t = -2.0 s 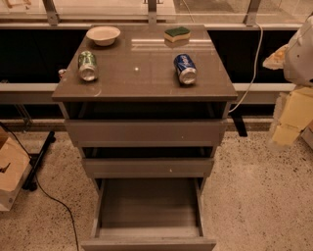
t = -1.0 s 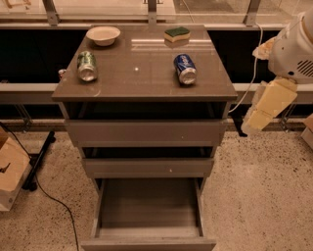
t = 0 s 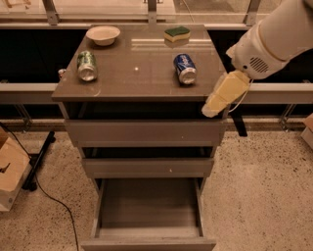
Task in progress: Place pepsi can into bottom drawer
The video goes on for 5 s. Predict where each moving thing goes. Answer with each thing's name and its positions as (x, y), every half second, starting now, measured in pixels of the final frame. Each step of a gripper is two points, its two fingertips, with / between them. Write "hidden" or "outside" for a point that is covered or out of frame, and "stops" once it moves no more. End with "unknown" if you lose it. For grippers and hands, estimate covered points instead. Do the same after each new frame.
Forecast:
blue pepsi can: (185, 69) (185, 69) (185, 69) (185, 69) (185, 69) (185, 69) (185, 69) (185, 65) (185, 59) (185, 62) (184, 83)
robot gripper: (207, 114)/(207, 103) (187, 102)/(189, 92) (179, 95)/(182, 86) (174, 90)/(178, 81) (169, 85)/(173, 76) (165, 81)/(171, 71) (166, 78)/(174, 68) (173, 76)/(185, 64) (178, 73)/(189, 59) (181, 79)/(193, 62) (183, 103)/(196, 81)

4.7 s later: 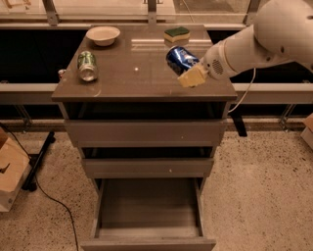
blue pepsi can: (185, 65) (183, 92) (179, 127) (173, 152) (169, 151) (161, 159) (158, 168) (156, 175) (156, 179) (156, 184) (157, 190)
robot gripper: (182, 83)/(194, 66) (183, 113)/(197, 89) (180, 148)/(192, 121) (176, 173)/(185, 145) (172, 171)/(181, 144) (164, 177)/(173, 152) (160, 184)/(169, 161) (158, 190)/(167, 169) (157, 194)/(166, 173) (158, 199)/(166, 179) (158, 204)/(167, 185)

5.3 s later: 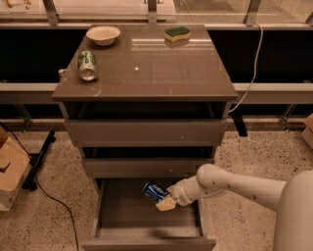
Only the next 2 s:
blue pepsi can: (157, 194) (157, 194) (158, 197) (160, 201) (162, 205)
robot gripper: (158, 207)/(167, 190) (157, 207)/(166, 190) (158, 210)/(167, 194) (160, 214)/(169, 199) (161, 218)/(171, 204)

